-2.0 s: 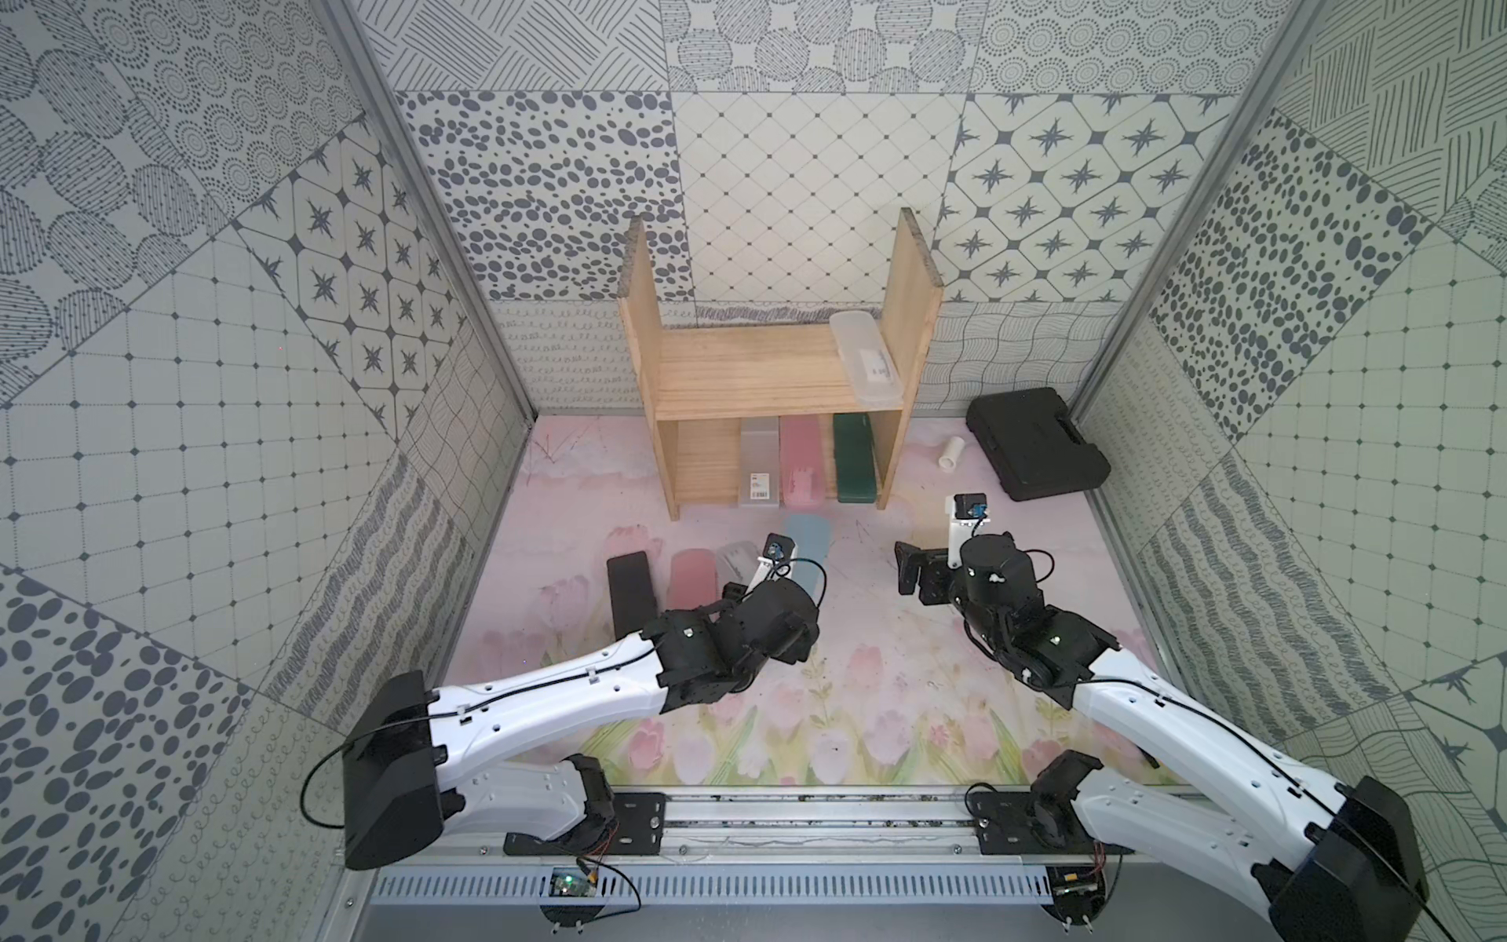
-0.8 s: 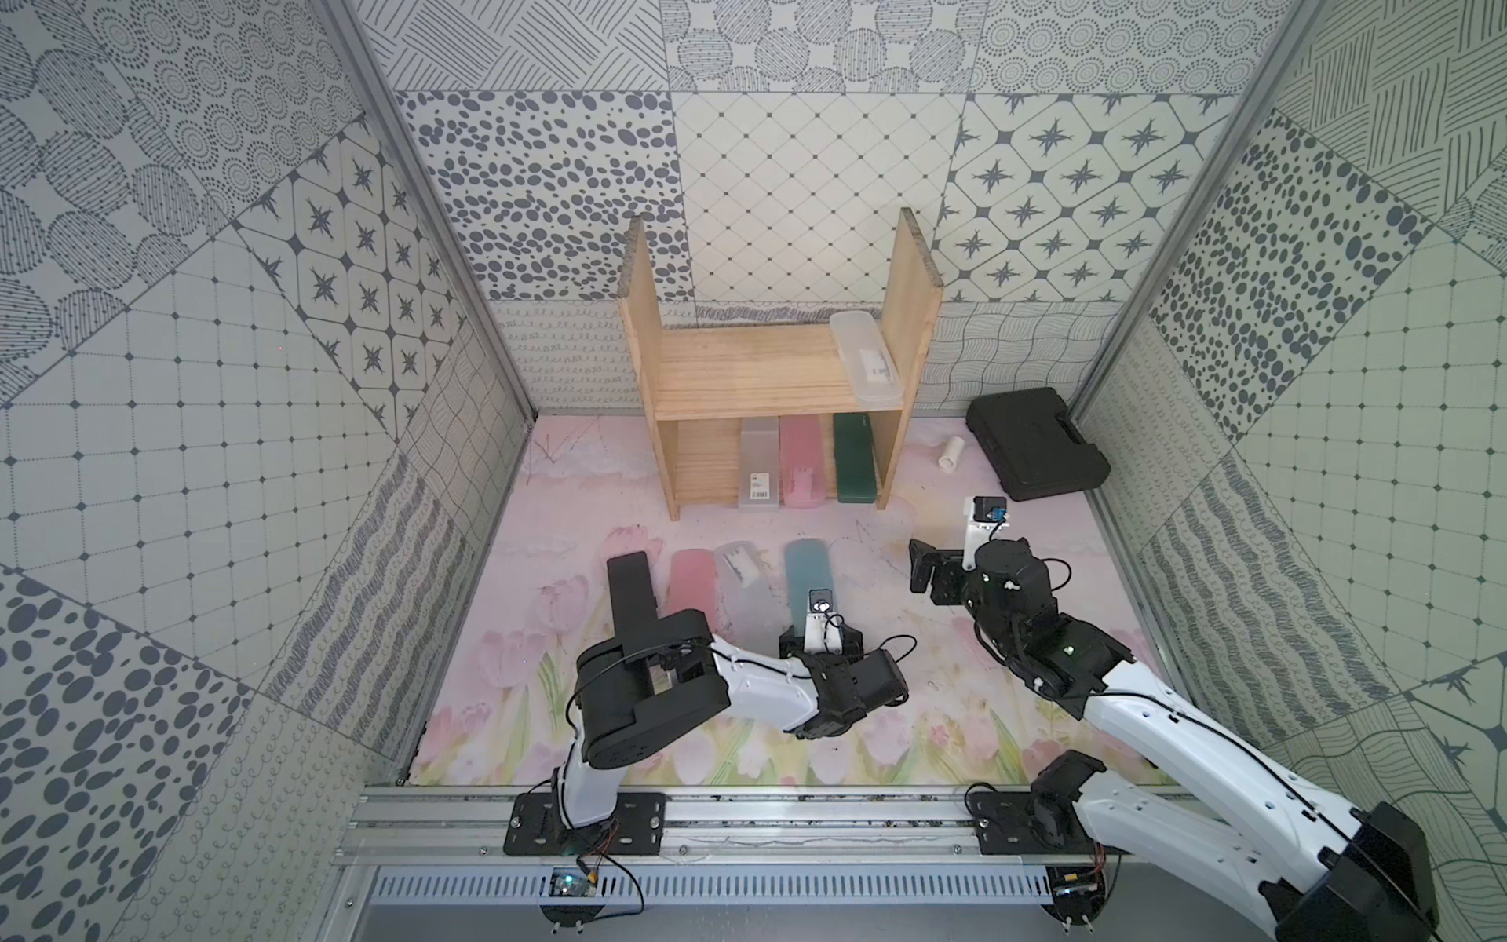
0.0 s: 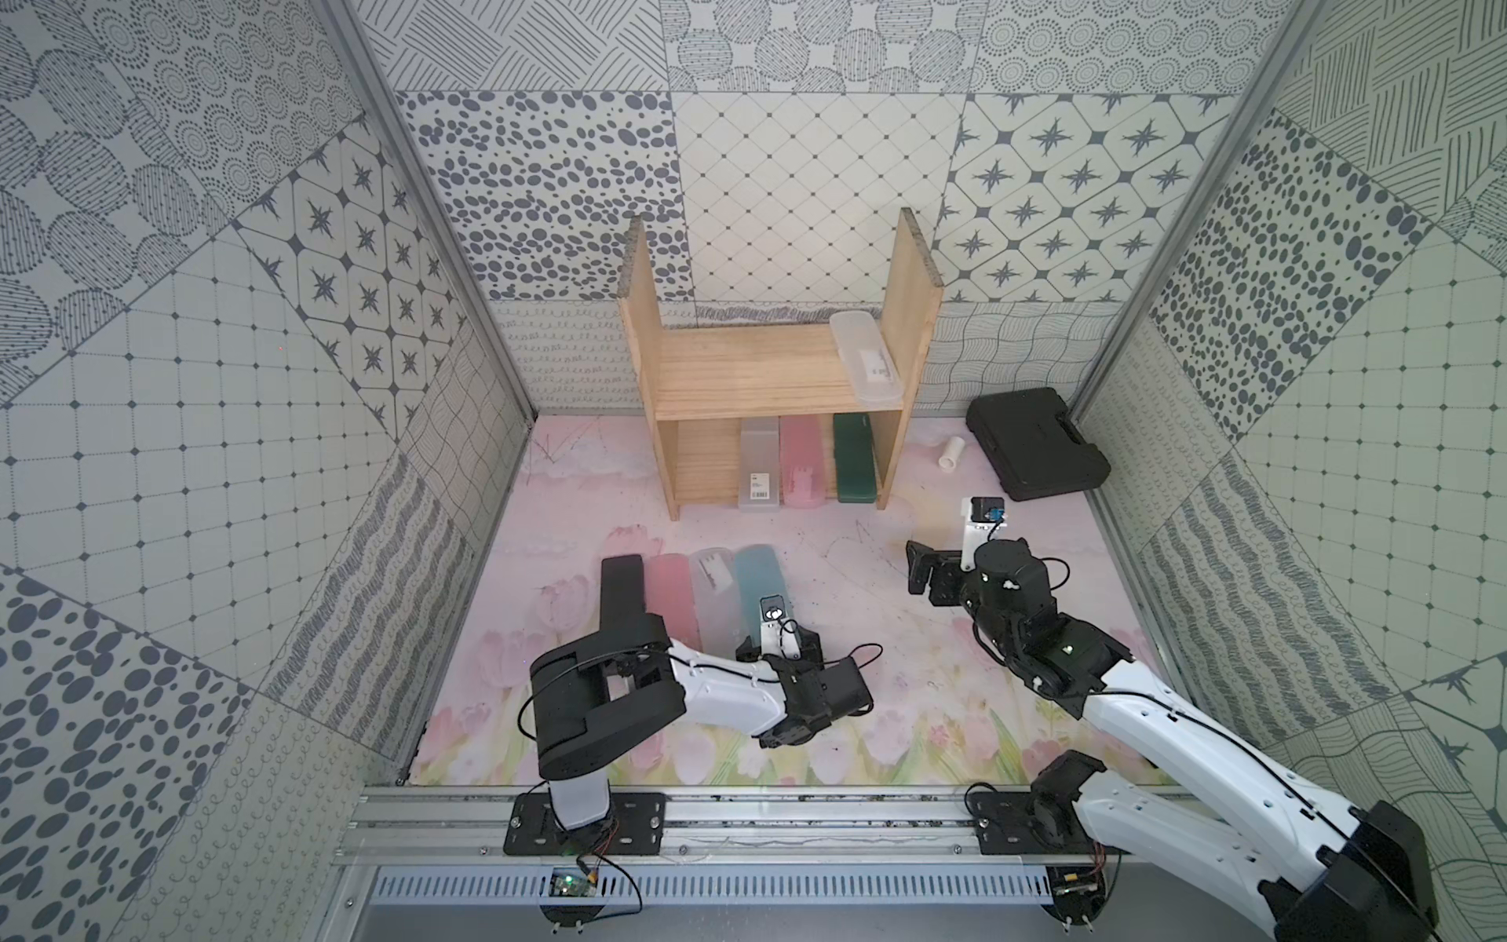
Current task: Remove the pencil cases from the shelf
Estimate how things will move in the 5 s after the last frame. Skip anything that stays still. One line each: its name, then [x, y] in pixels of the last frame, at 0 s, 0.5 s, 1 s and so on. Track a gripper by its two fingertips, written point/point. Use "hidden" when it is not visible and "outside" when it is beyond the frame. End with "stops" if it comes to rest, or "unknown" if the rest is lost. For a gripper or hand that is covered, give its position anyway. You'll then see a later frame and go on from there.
robot's left gripper: [755, 637]/[800, 629] [759, 635]/[805, 629] [765, 625]/[823, 620] [742, 572]/[804, 570] [680, 571]/[739, 571] stops
robot's right gripper: [909, 544]/[968, 545] [907, 545]/[967, 545] [903, 547]/[962, 546] [876, 489]/[934, 481] [848, 425]/[910, 421] [846, 399]/[906, 398] [839, 397]/[898, 397] [841, 396]/[901, 395] [829, 396]/[887, 395] [823, 389]/[883, 384] [821, 383]/[881, 377]

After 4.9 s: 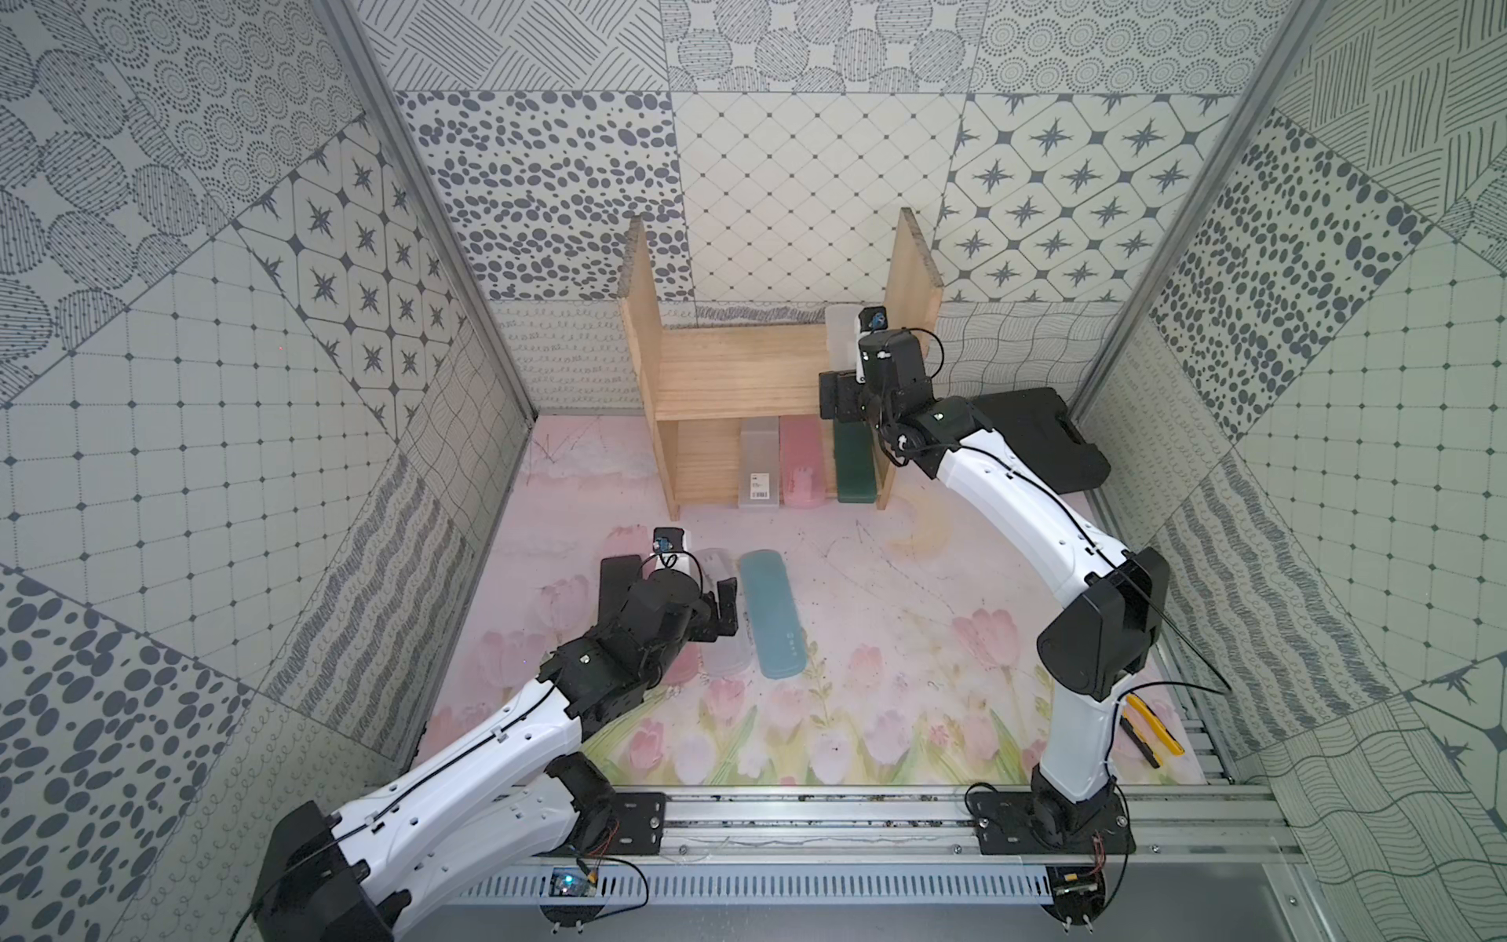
clear rounded pencil case: [848, 346] [846, 346] [844, 345] [843, 347] [849, 381] [875, 417] [888, 471] [870, 535] [845, 582] [831, 590] [829, 593]
robot's right gripper: [823, 382]/[883, 376] [820, 381]/[876, 375] [818, 371]/[869, 367] [819, 373]/[867, 371] [828, 410]/[878, 405] [864, 456]/[915, 450] [890, 510]/[937, 501] [875, 578]/[918, 567] [845, 609]/[887, 593] [828, 619]/[871, 601] [822, 629]/[866, 611]

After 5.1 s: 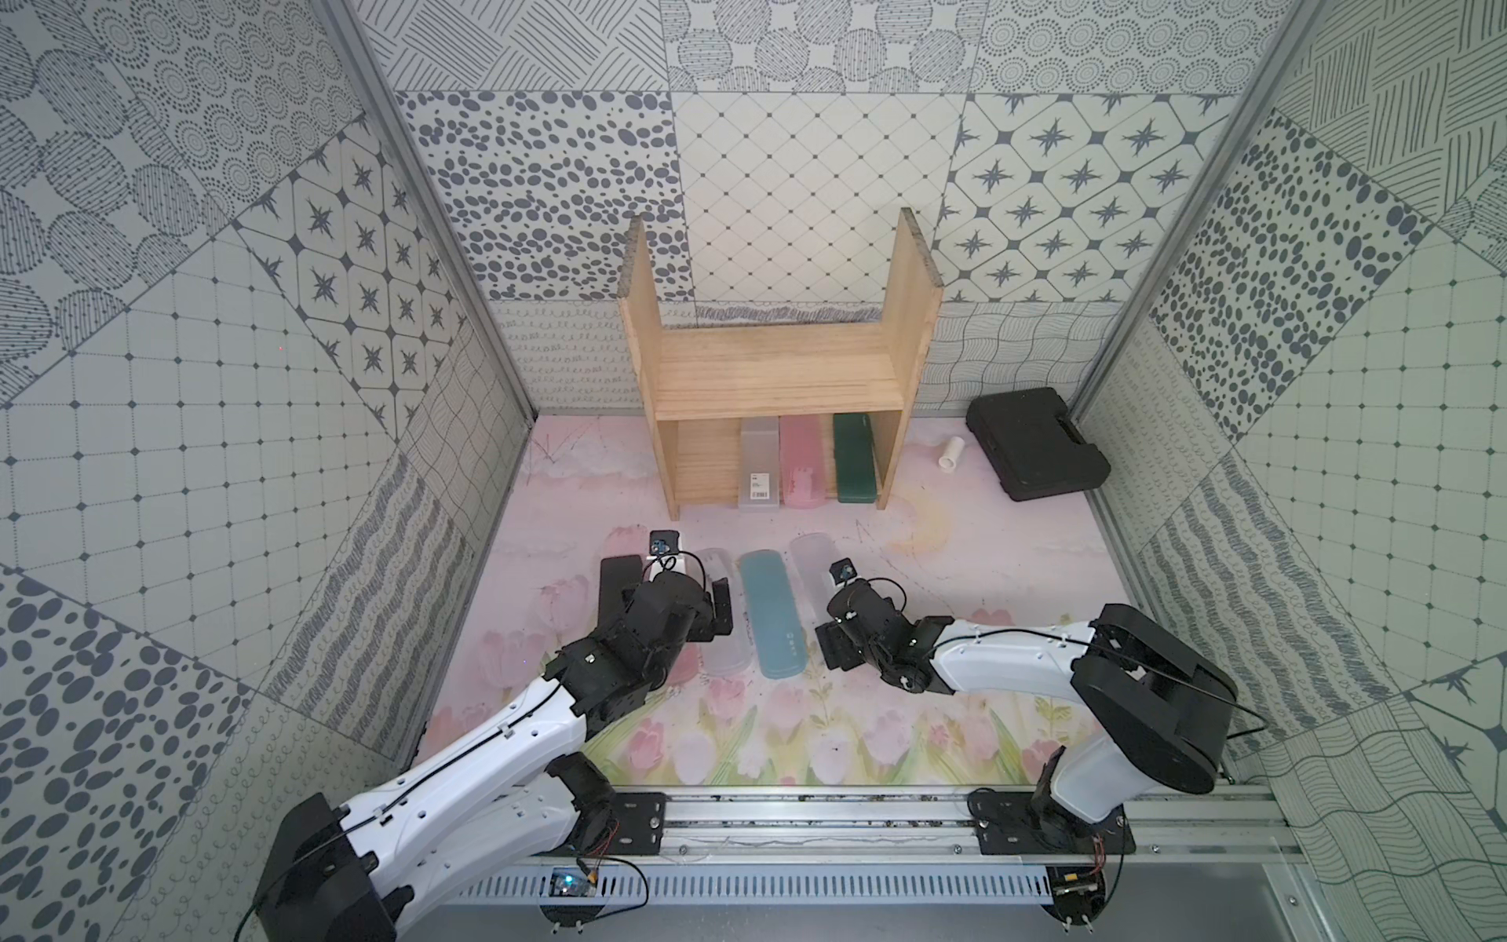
clear rectangular pencil case: [758, 459] [758, 459] [758, 459] [758, 459] [758, 459] [758, 460] [761, 476] [767, 507] [817, 553] [871, 568] [897, 579]
robot's left gripper: [665, 578]/[725, 580] [701, 557]/[759, 557] [734, 515]/[790, 514] [735, 490]/[788, 492] [730, 488]/[779, 491] [736, 485]/[774, 489] [725, 498]/[764, 502] [730, 545]/[774, 552] [785, 602]/[831, 615] [845, 618]/[891, 628] [878, 627]/[923, 633]
robot's right gripper: [821, 634]/[865, 615] [818, 620]/[870, 603] [864, 586]/[919, 576] [871, 593]/[926, 582] [871, 593]/[926, 582] [871, 591]/[926, 581] [871, 591]/[926, 581] [882, 586]/[939, 578] [938, 559]/[1001, 565] [983, 553]/[1049, 570] [1002, 557]/[1069, 577]

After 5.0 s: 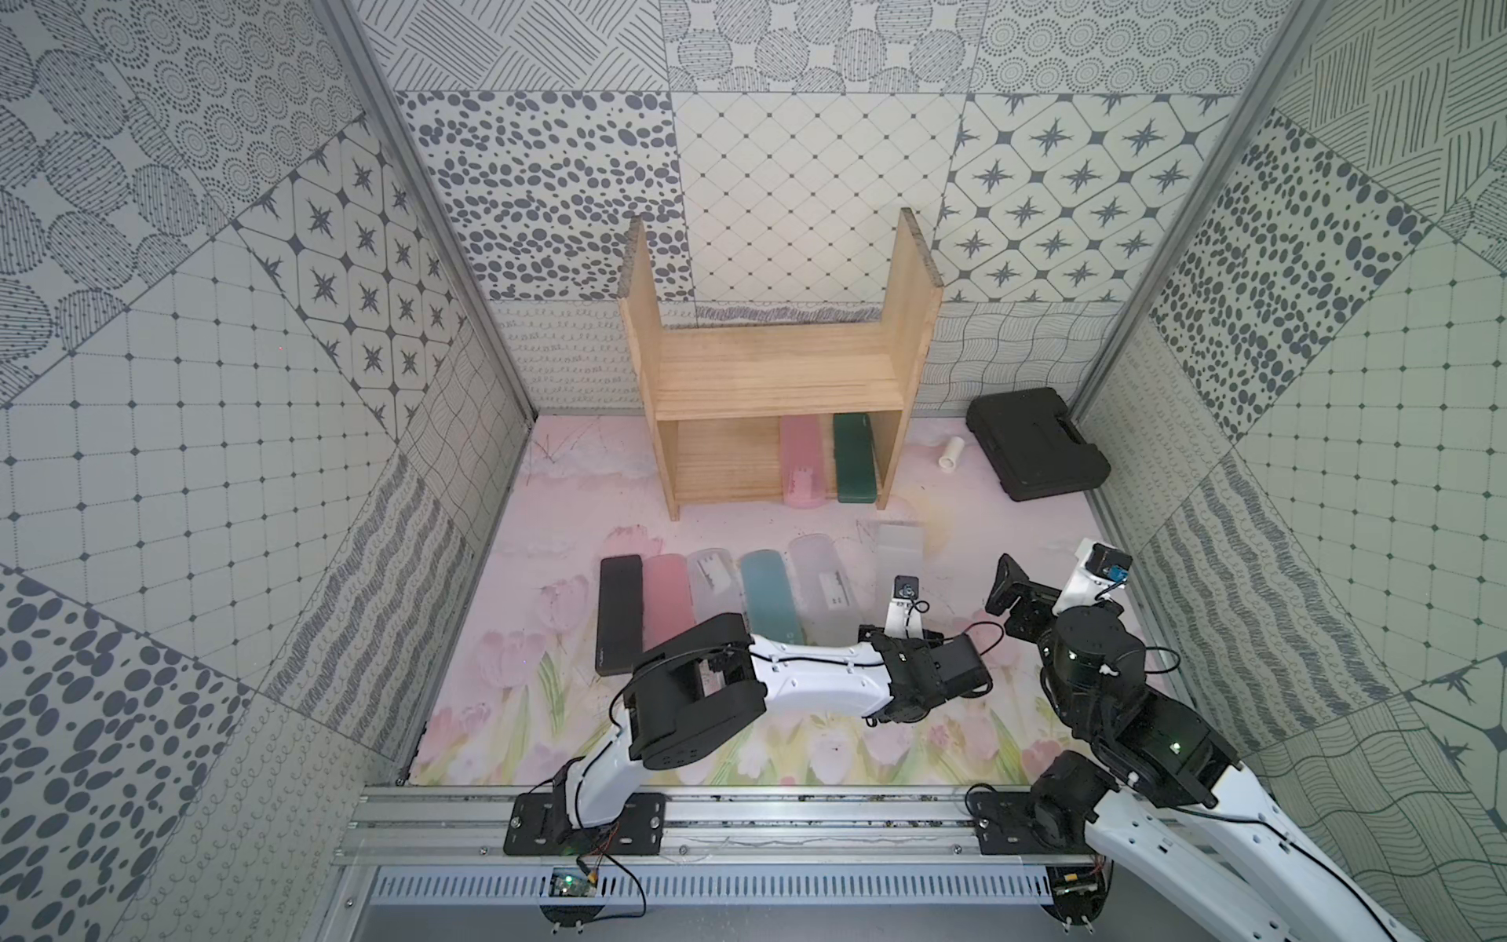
clear rounded pencil case: [829, 593] [829, 593] [829, 593] [829, 593] [829, 593] [829, 593] [823, 595] [810, 598] [799, 601] stops
clear rectangular pencil case: [897, 579] [901, 589] [906, 597] [907, 598] [907, 598] [906, 598] [892, 598] [866, 598] [847, 599] stops
robot's left gripper: [878, 627]/[923, 633] [884, 635]/[928, 639] [887, 626]/[943, 631] [834, 602]/[896, 604] [739, 583]/[799, 582] [680, 585]/[740, 581] [672, 596]/[731, 592] [671, 595]/[729, 592] [668, 589]/[727, 588] [662, 596]/[721, 598] [651, 597]/[711, 598]
robot's right gripper: [1002, 557]/[1069, 577] [1000, 557]/[1067, 578] [994, 558]/[1061, 578] [975, 566]/[1037, 586] [910, 588]/[959, 604] [885, 589]/[931, 605] [872, 585]/[915, 601] [836, 577]/[877, 588] [815, 589]/[858, 599] [809, 571]/[859, 574] [782, 515]/[836, 510]

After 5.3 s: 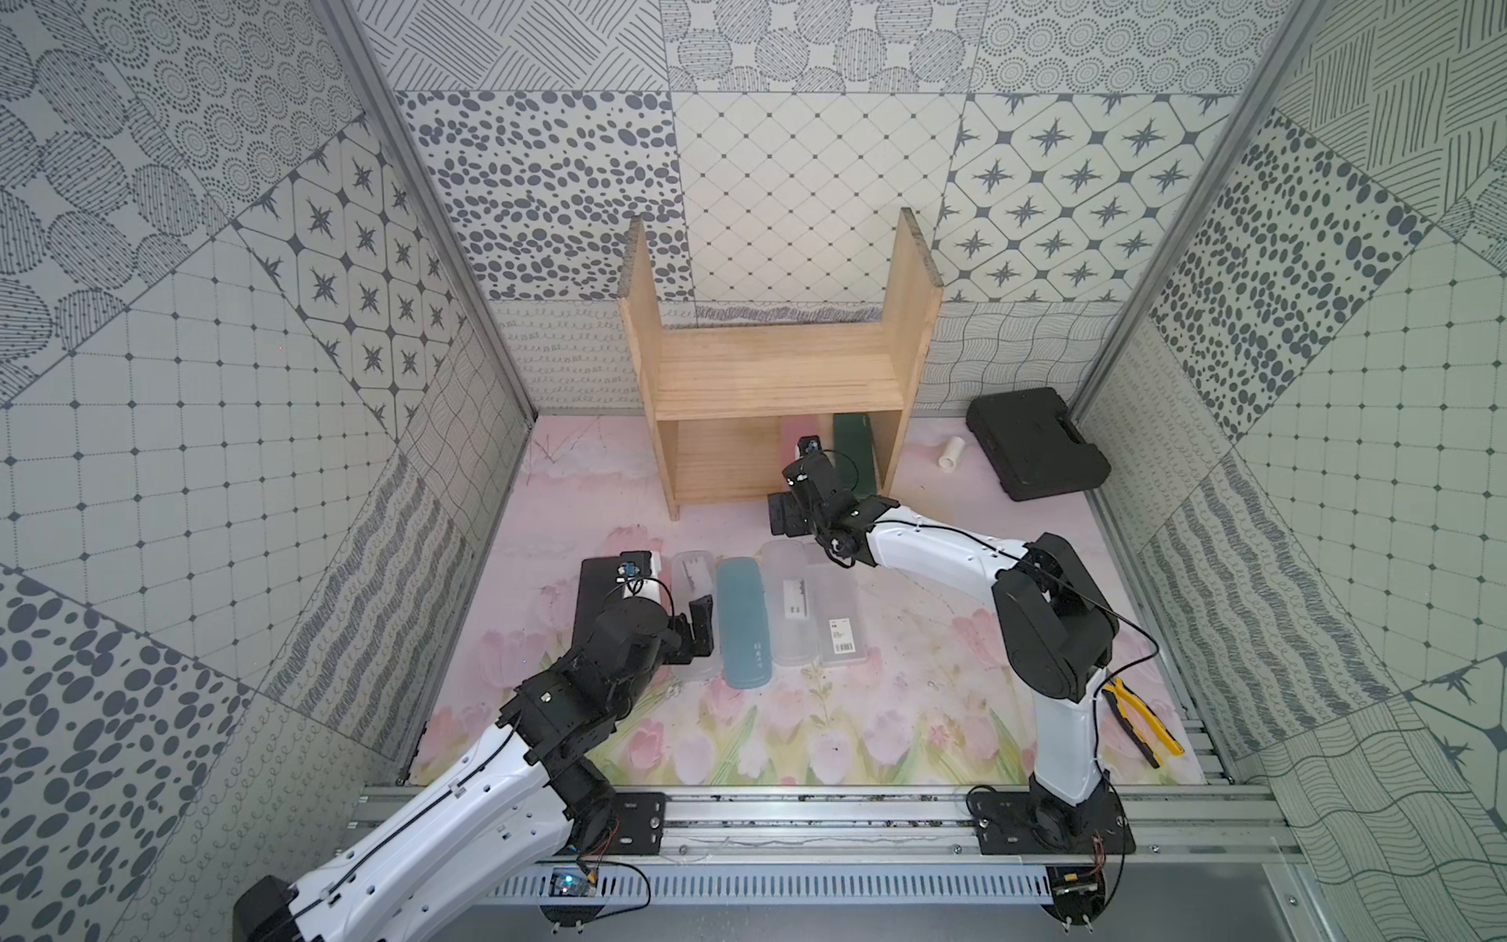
pink pencil case: [801, 459] [801, 459] [801, 459] [801, 459] [800, 464] [799, 478] [807, 494] [831, 519] [867, 558] [887, 590] [890, 598]
robot's right gripper: [774, 505]/[827, 498] [773, 496]/[823, 489] [778, 491]/[825, 487] [776, 490]/[821, 486] [778, 489]/[820, 486] [786, 516]/[829, 510] [788, 524]/[831, 516] [816, 551]/[860, 540] [856, 597]/[900, 586] [881, 630]/[926, 620] [876, 638]/[924, 629]

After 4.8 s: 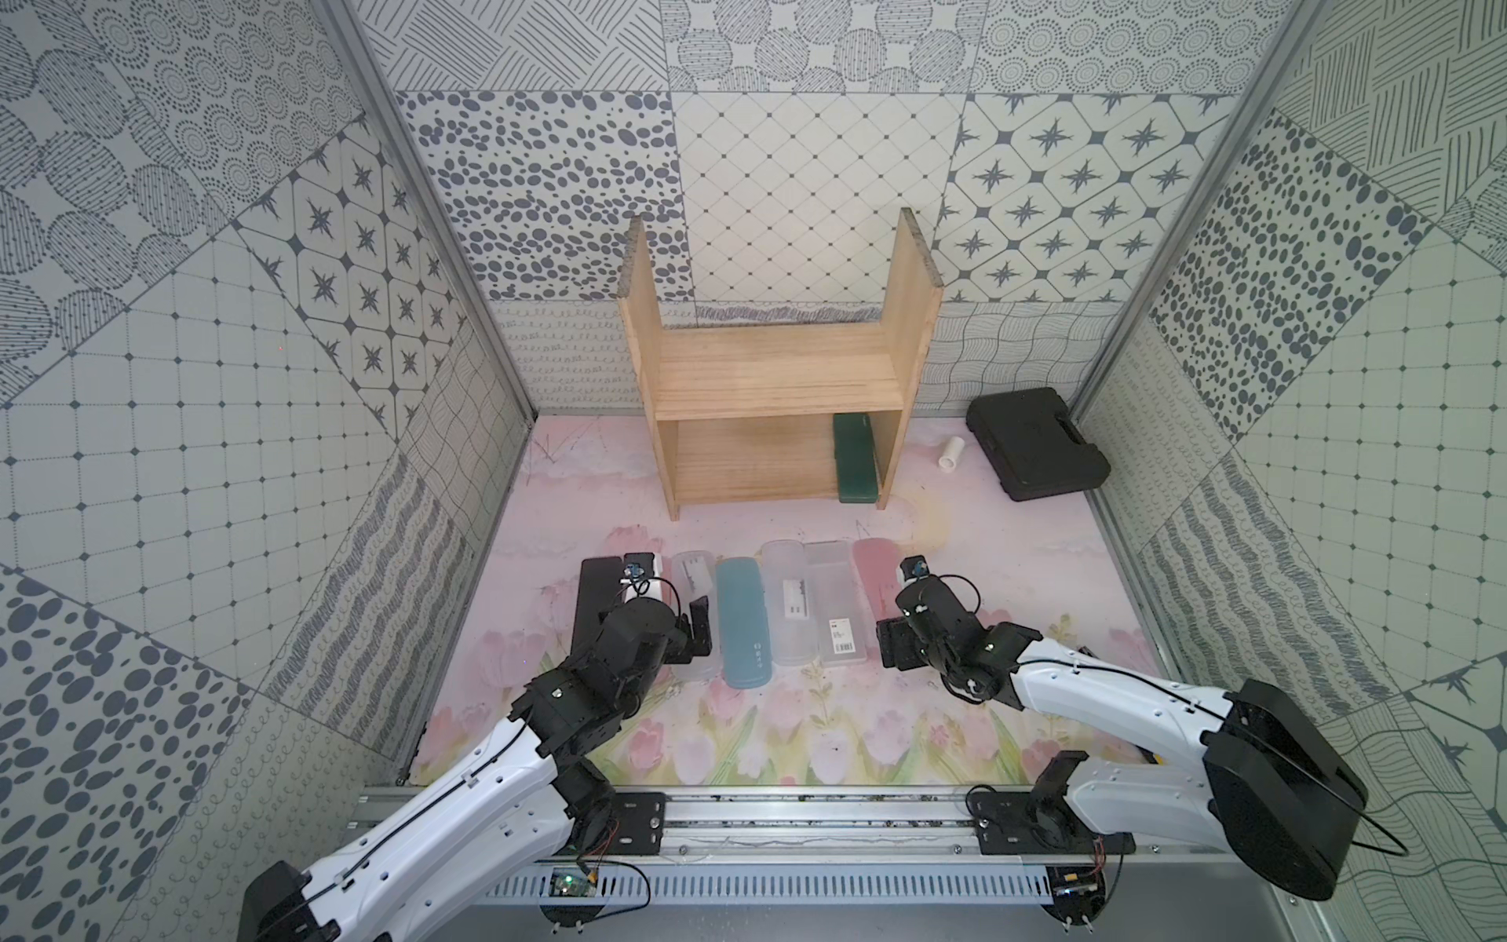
robot's right gripper: [878, 633]/[924, 624] [874, 638]/[928, 629] [861, 579]/[919, 572] [839, 528]/[892, 526] [826, 503]/[877, 501] [826, 496]/[875, 493] [821, 485]/[867, 484] [824, 486]/[866, 486] [821, 488]/[859, 487] [811, 502]/[855, 496] [806, 478]/[852, 475]

